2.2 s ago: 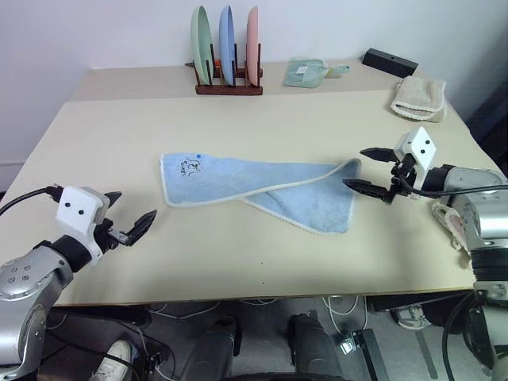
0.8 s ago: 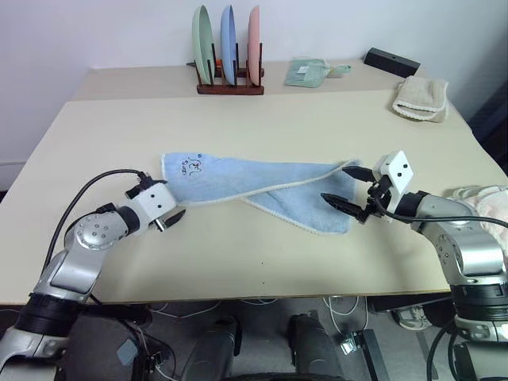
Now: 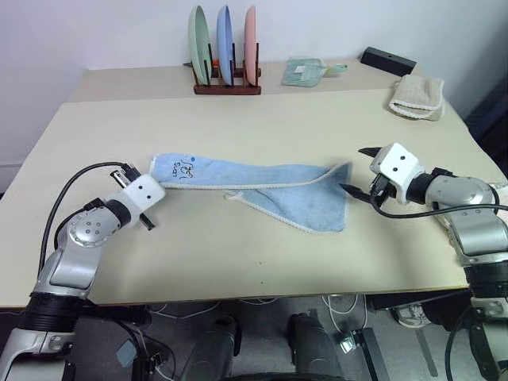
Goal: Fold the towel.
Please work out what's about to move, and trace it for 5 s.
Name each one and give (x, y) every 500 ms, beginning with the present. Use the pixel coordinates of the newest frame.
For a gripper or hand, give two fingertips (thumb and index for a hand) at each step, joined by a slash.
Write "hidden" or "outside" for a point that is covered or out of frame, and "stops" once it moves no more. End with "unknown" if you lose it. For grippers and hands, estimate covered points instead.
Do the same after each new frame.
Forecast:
light blue towel: (262, 186) (255, 171) (248, 152) (222, 54) (231, 133) (237, 195) (236, 192) (235, 189) stops
left gripper: (156, 185)/(161, 188) (149, 161)/(154, 164) (140, 129)/(144, 132) (89, 2)/(93, 4) (109, 126)/(113, 130) (125, 219)/(129, 224) (125, 206)/(129, 210) (125, 194)/(129, 196) (111, 176)/(124, 180) (173, 181)/(196, 200) (238, 193)/(257, 219)
right gripper: (358, 150)/(339, 183) (349, 132)/(337, 157) (346, 105)/(341, 118) (359, 6)/(359, 9) (356, 111)/(356, 115) (350, 191)/(350, 196) (347, 169)/(344, 181) (344, 146)/(338, 167) (347, 127)/(333, 155) (337, 172)/(330, 188) (326, 190)/(328, 196)

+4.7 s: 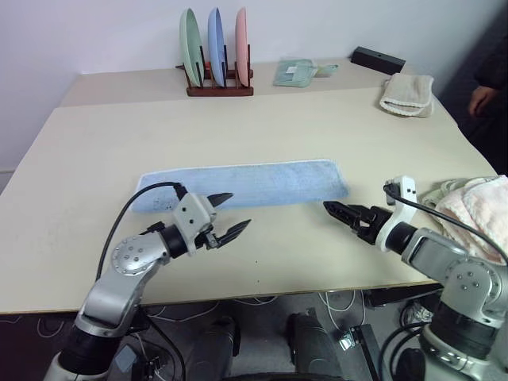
light blue towel: (237, 187) (237, 187) (272, 183) (272, 187) (267, 189) (263, 190) (260, 190) (260, 190) (260, 190) (257, 190) (230, 189)
left gripper: (233, 194)/(252, 220) (241, 192)/(260, 219) (243, 193)/(261, 218) (246, 195)/(265, 220) (244, 197)/(264, 221) (242, 198)/(261, 222) (231, 207)/(251, 227) (198, 227)/(223, 230) (183, 225)/(190, 222) (185, 206)/(190, 204) (158, 182)/(162, 181)
right gripper: (323, 202)/(327, 210) (328, 182)/(329, 187) (372, 171)/(373, 176) (319, 183)/(321, 187) (299, 183)/(300, 187) (294, 179)/(295, 183) (284, 180)/(283, 187) (278, 165)/(270, 188) (269, 156)/(256, 194) (269, 159)/(256, 198) (269, 161)/(257, 200)
human hand: (469, 111)/(474, 116) (468, 110)/(472, 116) (469, 108)/(474, 113) (472, 107)/(477, 113) (474, 109)/(479, 114) (476, 111)/(481, 116) (476, 110)/(480, 116) (478, 109)/(482, 114) (479, 112)/(483, 117) (483, 110)/(486, 115) (485, 111)/(488, 116)

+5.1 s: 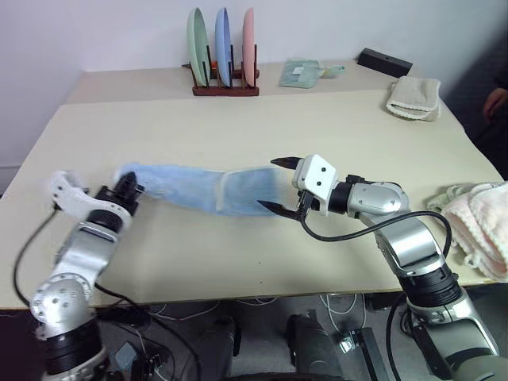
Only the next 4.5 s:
light blue towel: (205, 189) (228, 184) (231, 191) (233, 191) (231, 192) (231, 192) (229, 192) (247, 170) (395, 161) (398, 171)
left gripper: (129, 173)/(133, 172) (227, 172)/(232, 175) (239, 188)/(252, 194) (189, 161)/(193, 163) (214, 189)/(218, 190) (183, 197)/(189, 200) (190, 200)/(196, 204) (198, 199)/(204, 203) (231, 187)/(236, 192) (237, 192)/(242, 197)
right gripper: (270, 161)/(257, 200) (278, 171)/(263, 208) (280, 174)/(267, 204) (258, 159)/(256, 163) (246, 196)/(245, 199) (283, 176)/(262, 188) (241, 190)/(243, 194) (262, 160)/(264, 164) (398, 160)/(399, 164) (395, 171)/(395, 175)
human hand: (484, 113)/(487, 119) (479, 114)/(483, 119) (473, 111)/(478, 117) (476, 112)/(480, 118) (472, 109)/(477, 115) (472, 107)/(476, 113) (466, 106)/(470, 112) (470, 107)/(474, 113) (463, 102)/(466, 109) (468, 105)/(471, 110)

